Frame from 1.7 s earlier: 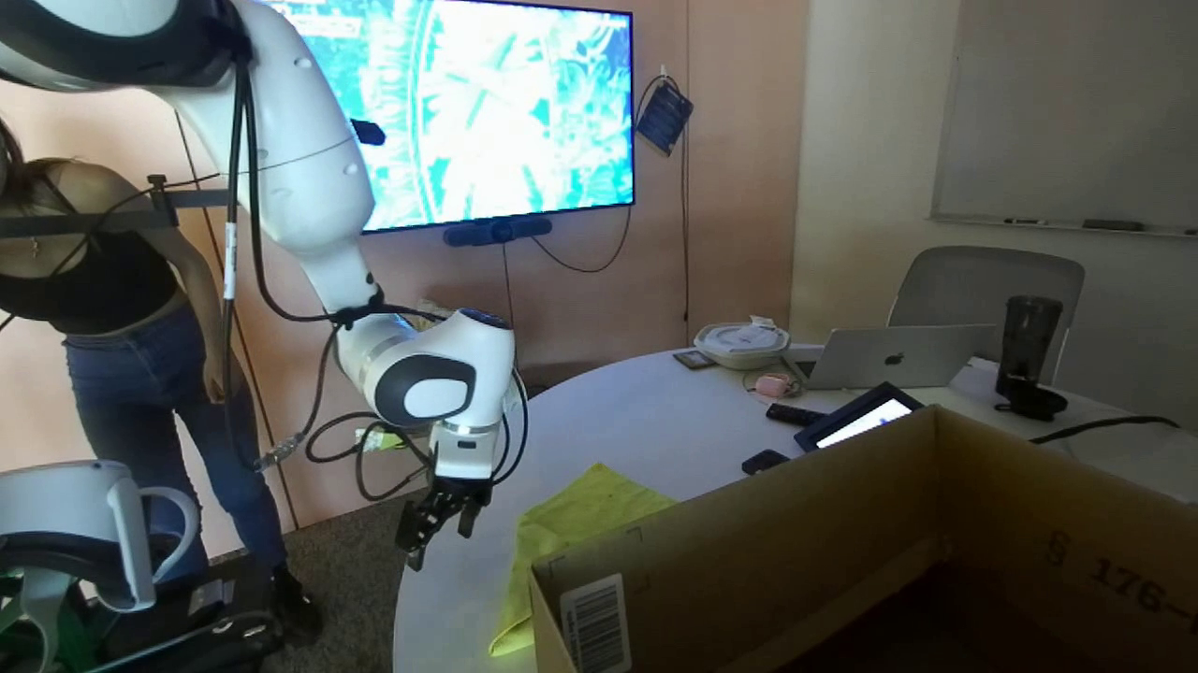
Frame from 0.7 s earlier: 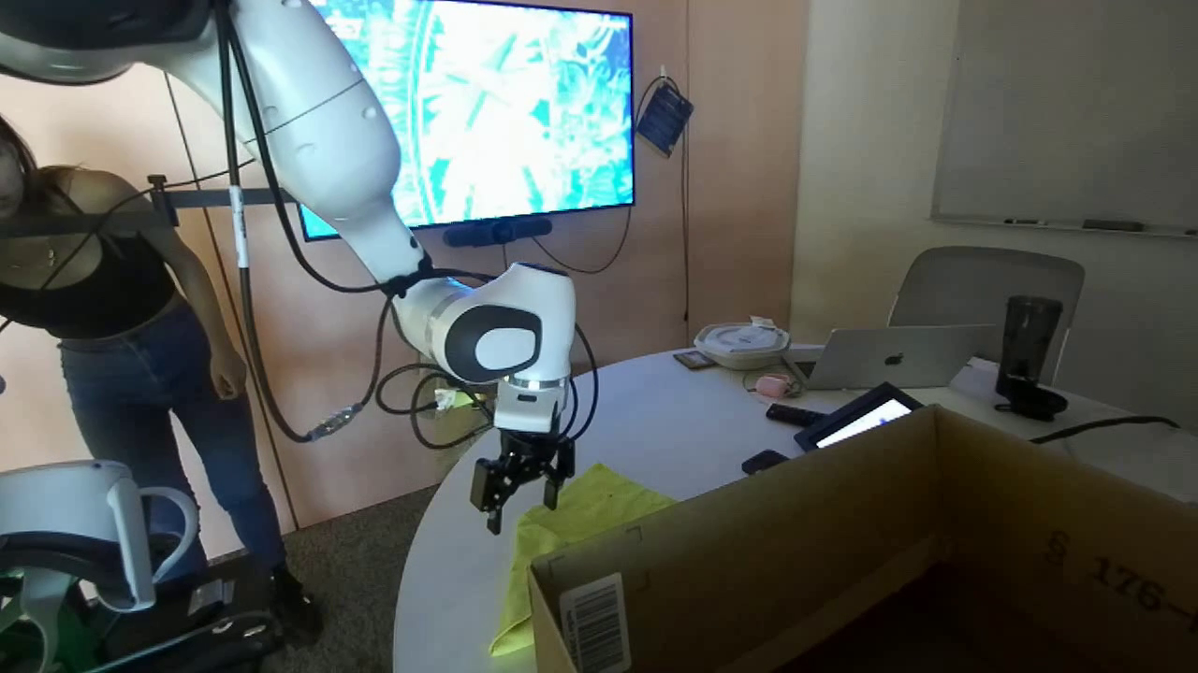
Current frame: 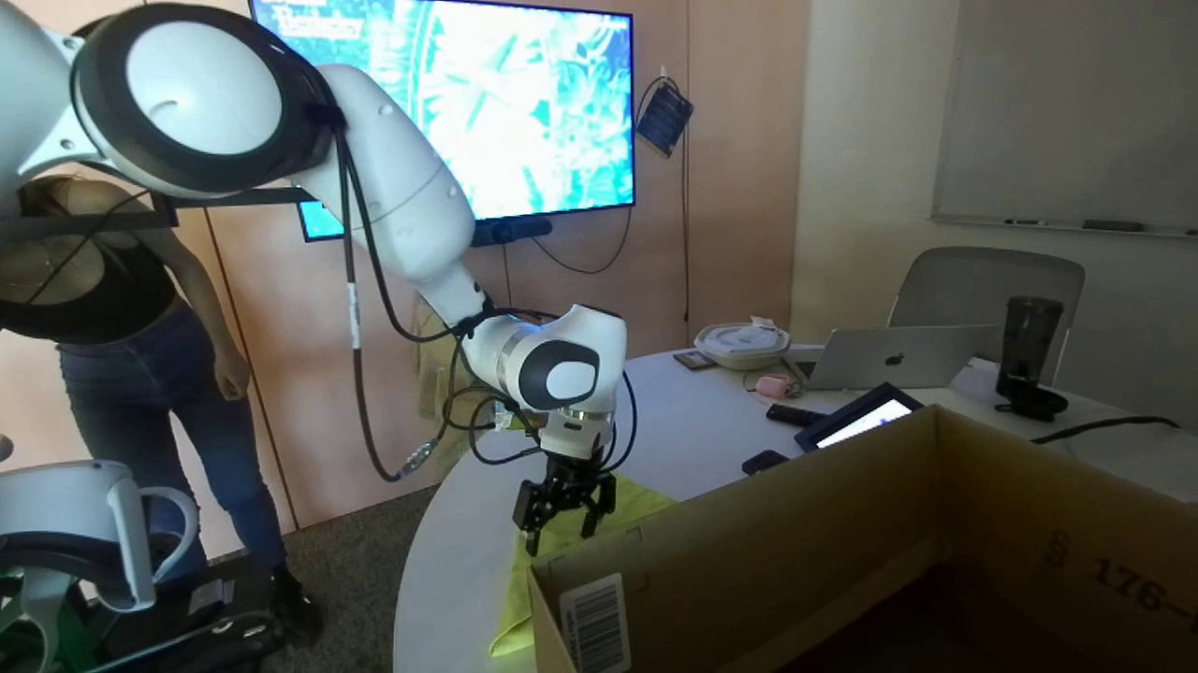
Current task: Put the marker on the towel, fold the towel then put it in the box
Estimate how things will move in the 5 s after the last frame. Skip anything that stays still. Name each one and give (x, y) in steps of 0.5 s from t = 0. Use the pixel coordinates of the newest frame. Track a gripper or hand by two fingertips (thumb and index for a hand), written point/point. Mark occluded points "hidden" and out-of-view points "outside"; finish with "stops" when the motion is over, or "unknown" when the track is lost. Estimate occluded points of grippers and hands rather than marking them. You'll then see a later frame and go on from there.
yellow towel: (599, 557) (585, 558) (571, 560) (553, 568) (534, 584) (532, 584) (535, 577) stops
hand on the left: outside outside outside outside outside outside outside outside (66, 396)/(105, 402) (37, 402)/(84, 406) outside
gripper: (533, 552)/(584, 540) (536, 561)/(588, 553) (526, 557)/(579, 551) (483, 560)/(538, 560) (460, 576)/(518, 581) (455, 578)/(514, 583) (491, 507)/(543, 498) (510, 451)/(546, 434) (530, 464)/(547, 442) (550, 486)/(551, 458) (554, 486)/(546, 457)

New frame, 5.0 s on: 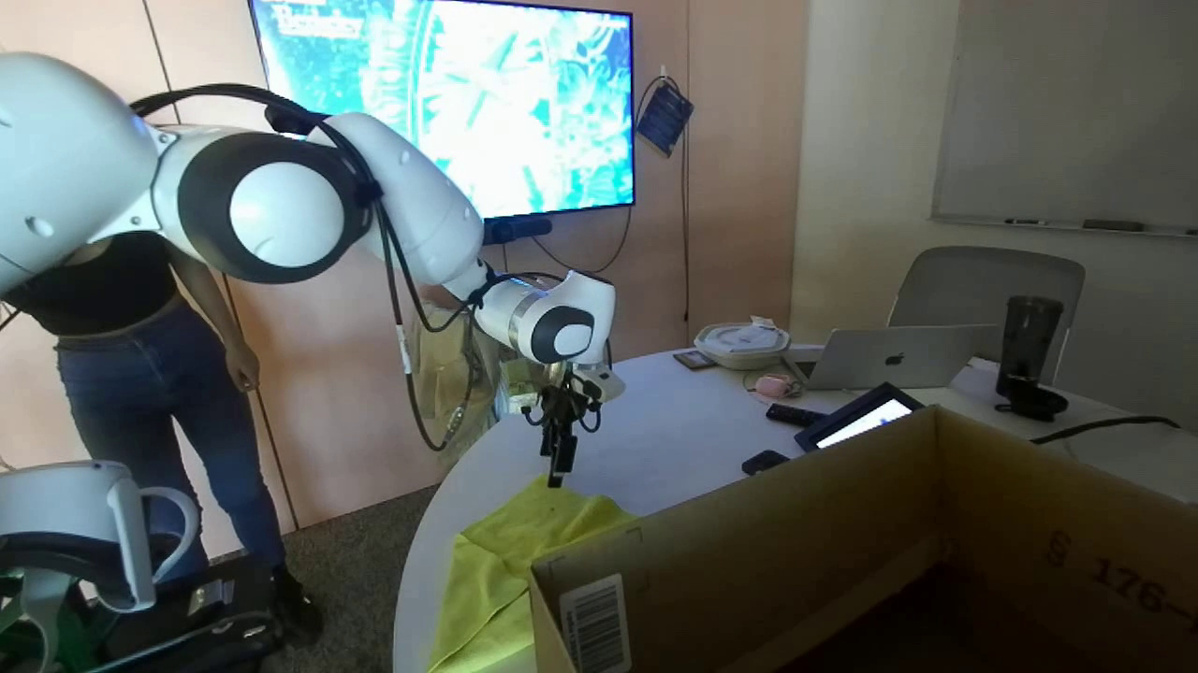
hand on the right: (238, 383)/(249, 391) (213, 388)/(225, 396) (189, 394)/(202, 401) (191, 391)/(203, 399) (195, 387)/(206, 394) (198, 387)/(209, 394) (198, 387)/(210, 394) (197, 389)/(208, 396) (194, 390)/(206, 398) stops
hand on the left: outside outside outside (9, 387)/(45, 387) (19, 409)/(62, 405) (25, 409)/(67, 418) (20, 406)/(59, 417) (10, 401)/(44, 414) outside outside outside
gripper: (554, 486)/(546, 457) (522, 475)/(516, 447) (501, 493)/(497, 463) (522, 488)/(516, 458) (529, 492)/(521, 462) (542, 508)/(535, 478) (542, 505)/(536, 482) (538, 494)/(536, 489) (536, 495)/(534, 489) (517, 508)/(516, 505) (512, 510)/(512, 508)

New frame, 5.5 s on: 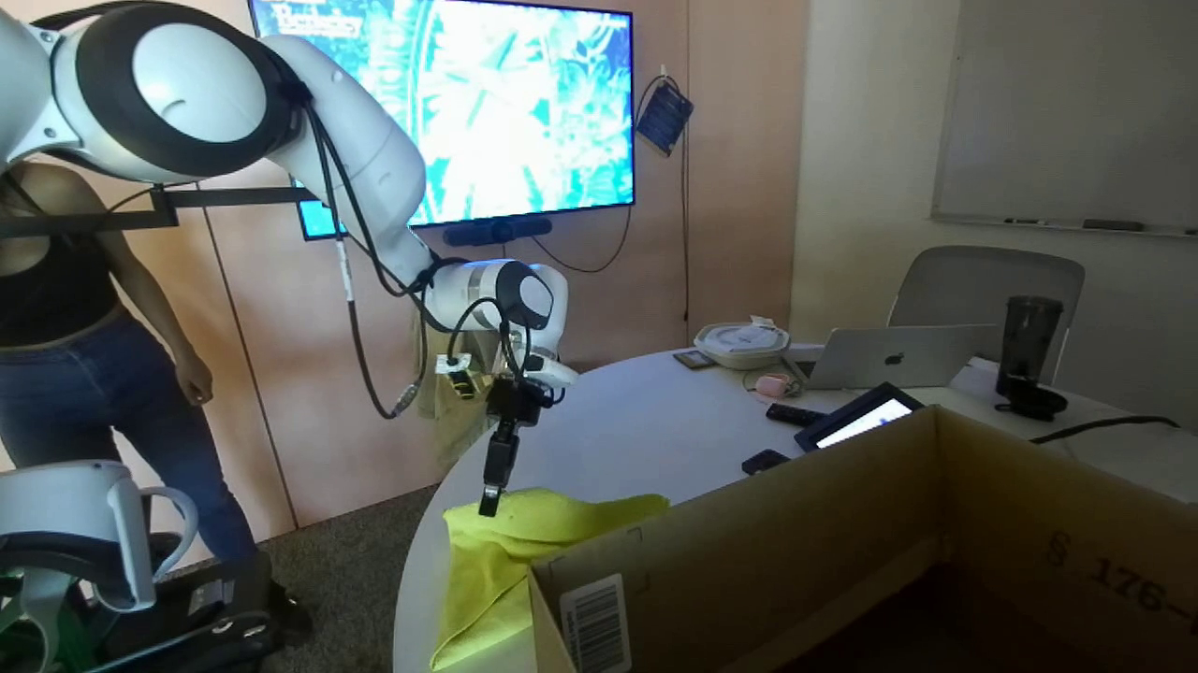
yellow towel: (543, 566) (524, 601) (506, 619) (497, 623) stops
hand on the right: (189, 398)/(200, 406) (191, 396)/(202, 404) (192, 397)/(203, 405) (194, 399)/(205, 408) (211, 396)/(223, 405) (280, 378)/(292, 390) (251, 385)/(263, 397) (175, 408)/(190, 420) (83, 430)/(101, 445) outside outside
gripper: (490, 514)/(491, 514) (451, 563)/(453, 564) (402, 622)/(405, 623) (400, 618)/(417, 620) (408, 556)/(449, 564) (372, 489)/(431, 500) (359, 450)/(420, 461) (359, 505)/(423, 500) (398, 584)/(453, 555) (461, 638)/(487, 591) (516, 644)/(506, 595)

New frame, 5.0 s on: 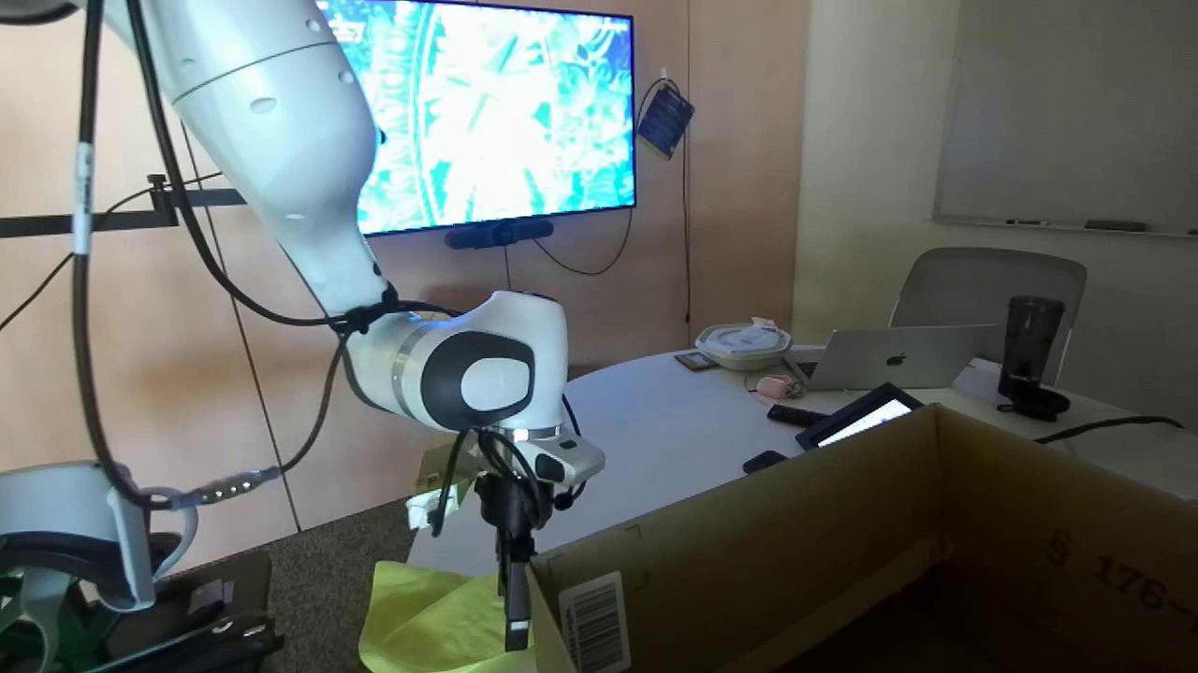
yellow towel: (494, 624) (494, 624) (494, 624) (494, 624) (492, 624) (492, 626) (515, 626) (574, 579) (626, 494) (707, 380) (816, 384)
gripper: (516, 644)/(506, 595) (549, 607)/(514, 570) (548, 597)/(498, 568) (546, 619)/(490, 589) (544, 623)/(494, 601) (519, 627)/(504, 621) (533, 625)/(522, 620) (584, 565)/(575, 560) (639, 483)/(631, 478) (692, 354)/(685, 350) (792, 320)/(788, 313)

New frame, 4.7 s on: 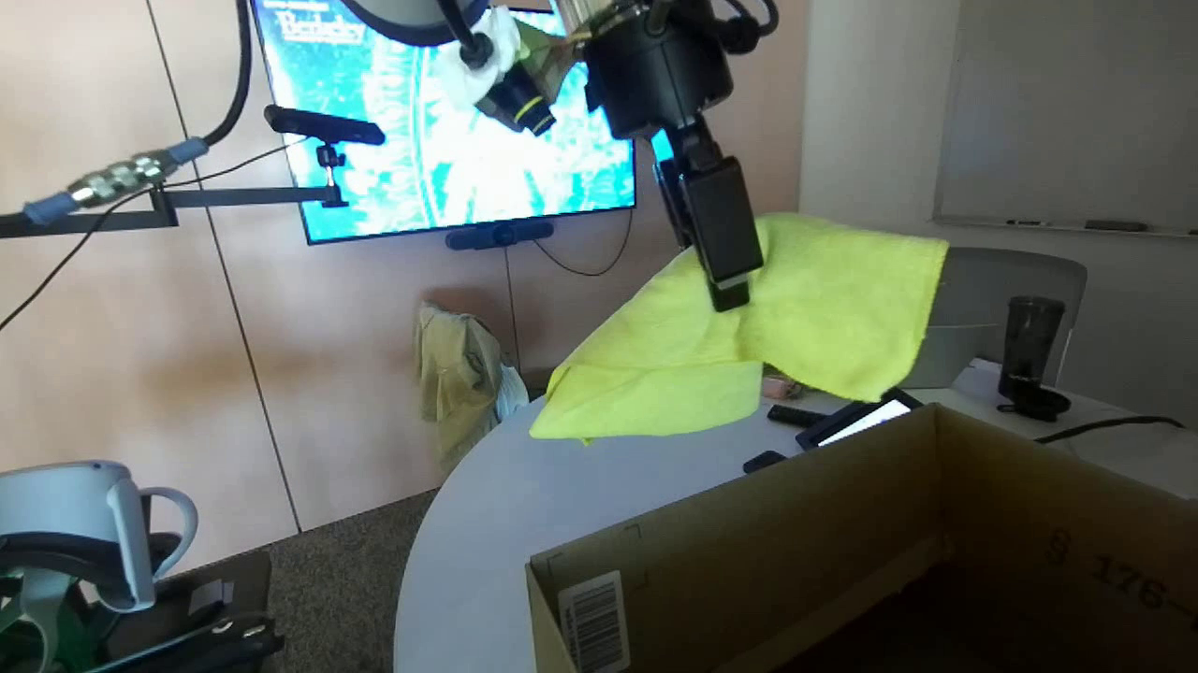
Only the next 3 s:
yellow towel: (749, 327) (875, 435) (1001, 542) hidden hidden hidden hidden
gripper: (739, 319)/(733, 314) (845, 362)/(844, 352) (965, 533)/(966, 517) (1026, 662)/(1027, 593) (1006, 635)/(1006, 535) (733, 403)/(738, 363) (439, 237)/(466, 246)

